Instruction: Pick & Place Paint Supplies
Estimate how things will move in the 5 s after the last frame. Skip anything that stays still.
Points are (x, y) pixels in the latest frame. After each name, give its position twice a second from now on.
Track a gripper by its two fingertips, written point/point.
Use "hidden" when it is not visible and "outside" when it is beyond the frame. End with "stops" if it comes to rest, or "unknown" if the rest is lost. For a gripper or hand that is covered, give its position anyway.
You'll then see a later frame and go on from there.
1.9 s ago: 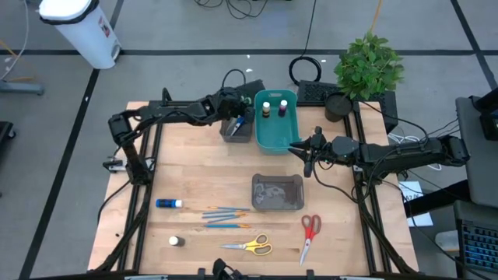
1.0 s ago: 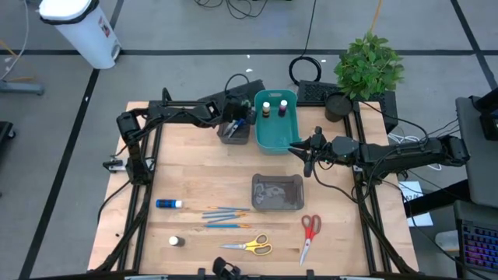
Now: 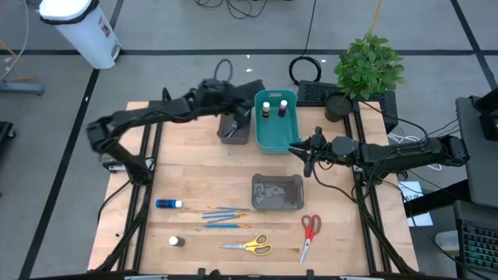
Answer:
blue paint bottle with white cap: (169, 204) (169, 204) (169, 204) (169, 204) (169, 204) (169, 204) hidden hidden hidden (250, 182) (265, 161)
robot's left gripper: (245, 99)/(251, 106) (191, 145)/(195, 155) (154, 179)/(159, 189) (164, 194)/(167, 203) (171, 194)/(174, 206) (169, 199)/(170, 211) (168, 199)/(169, 211) (171, 203)/(171, 211) (197, 200)/(197, 207) (256, 177)/(255, 185) (271, 157)/(271, 165)
robot's right gripper: (289, 147)/(290, 144) (289, 147)/(290, 144) (289, 147)/(290, 144) (289, 147)/(290, 144) (289, 147)/(290, 144) (288, 149)/(289, 146) (288, 149)/(289, 146) (288, 149)/(289, 146) (288, 149)/(289, 145) (288, 151)/(289, 148) (278, 161)/(280, 153)

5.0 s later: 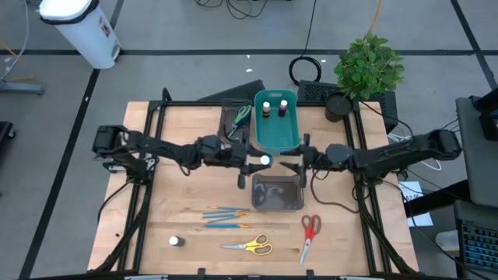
blue paint bottle with white cap: (265, 161) (267, 161) (268, 160) (270, 159) (271, 159) (270, 156) (269, 152) (268, 150) (268, 146) (268, 144) (269, 138)
robot's left gripper: (271, 157)/(271, 165) (274, 157)/(273, 165) (273, 155)/(273, 163) (260, 140)/(261, 160) (272, 150)/(273, 170) (274, 151)/(275, 162) (271, 148)/(272, 154) (269, 148)/(270, 154) (268, 144)/(269, 150) stops
robot's right gripper: (278, 161)/(280, 153) (268, 166)/(269, 154) (268, 164)/(268, 159) (269, 164)/(270, 159) (270, 163)/(270, 158) (270, 163)/(270, 158) (272, 160)/(275, 150) (277, 149)/(281, 135) (266, 151)/(270, 137) (267, 144)/(270, 135) (267, 142)/(269, 136)

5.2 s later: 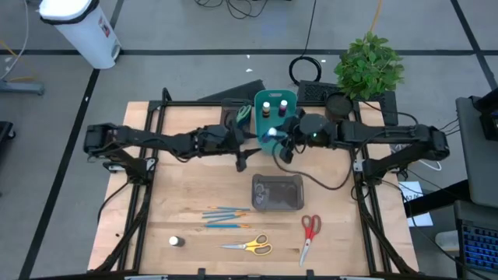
blue paint bottle with white cap: (270, 135) (279, 121) (268, 128) (264, 131) stops
robot's left gripper: (258, 136)/(261, 149) (243, 133)/(246, 149) (235, 130)/(240, 144) (235, 130)/(240, 144) (235, 130)/(240, 144) (235, 130)/(240, 144) (235, 130)/(240, 144) (234, 135)/(239, 147) (216, 177)/(214, 193) (182, 210)/(184, 227) (172, 231)/(175, 247)
robot's right gripper: (271, 134)/(273, 129) (279, 118)/(282, 113) (268, 124)/(270, 120) (263, 128)/(265, 125) (263, 131)/(267, 124) (268, 128)/(272, 119) (291, 146)/(293, 138) (295, 172)/(295, 164) (298, 177)/(296, 169) stops

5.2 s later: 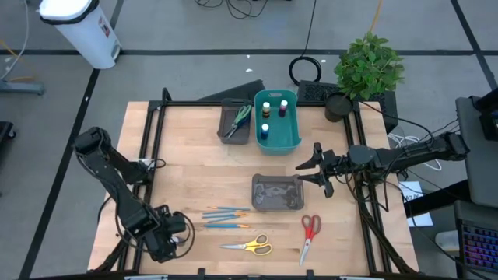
brown paint bottle with white cap: (177, 241) (177, 241) (206, 213) (234, 181) (244, 172) (248, 174) (255, 171) (265, 167) (274, 162) (276, 158) (273, 154)
robot's left gripper: (173, 230)/(175, 247) (175, 234)/(176, 241) (200, 210)/(201, 217) (233, 169)/(233, 176) (240, 168)/(240, 175) (242, 168)/(242, 175) (243, 158)/(242, 175) (239, 147)/(238, 164) (250, 152)/(248, 168) (224, 137)/(223, 149) (222, 144)/(221, 158)
robot's right gripper: (298, 175)/(296, 168) (298, 175)/(296, 168) (298, 174)/(297, 167) (287, 170)/(286, 162) (254, 182)/(255, 166) (245, 180)/(246, 169) (262, 165)/(263, 160) (280, 158)/(281, 153) (273, 164)/(274, 159) (273, 165)/(274, 160) (268, 161)/(269, 156)

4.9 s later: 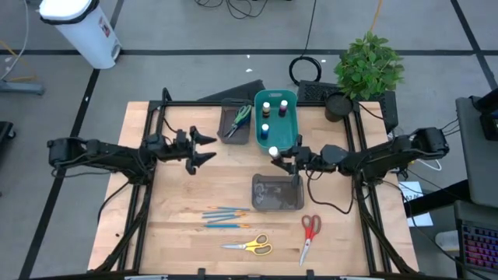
brown paint bottle with white cap: (275, 155) (264, 156) (254, 158) stops
robot's left gripper: (218, 141)/(217, 154) (239, 147)/(239, 162) (257, 153)/(255, 168) (260, 155)/(258, 170) (259, 159)/(258, 166) stops
robot's right gripper: (271, 160)/(271, 155) (258, 162)/(258, 157) (248, 165)/(249, 160) (248, 166)/(248, 160) (248, 166)/(248, 161) (261, 169)/(262, 159) (271, 160)/(272, 149) (256, 159)/(257, 145) (247, 164)/(248, 152) stops

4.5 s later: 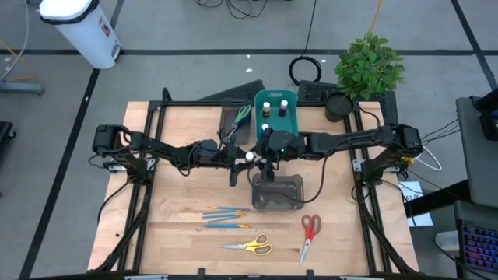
brown paint bottle with white cap: (251, 159) (251, 159) (251, 159) (253, 155) (257, 148) (272, 134) (283, 129) (285, 130) stops
robot's left gripper: (256, 158)/(257, 165) (256, 158)/(257, 165) (256, 158)/(257, 165) (256, 159)/(256, 169) (243, 145)/(243, 166) (218, 139)/(219, 160) (208, 138)/(211, 157) stops
robot's right gripper: (249, 162)/(251, 150) (247, 161)/(249, 149) (248, 159)/(248, 152) (247, 160)/(248, 155) (252, 155)/(253, 150) (271, 131)/(273, 126) (283, 124)/(286, 119) (284, 127)/(286, 124) (280, 130)/(282, 126) stops

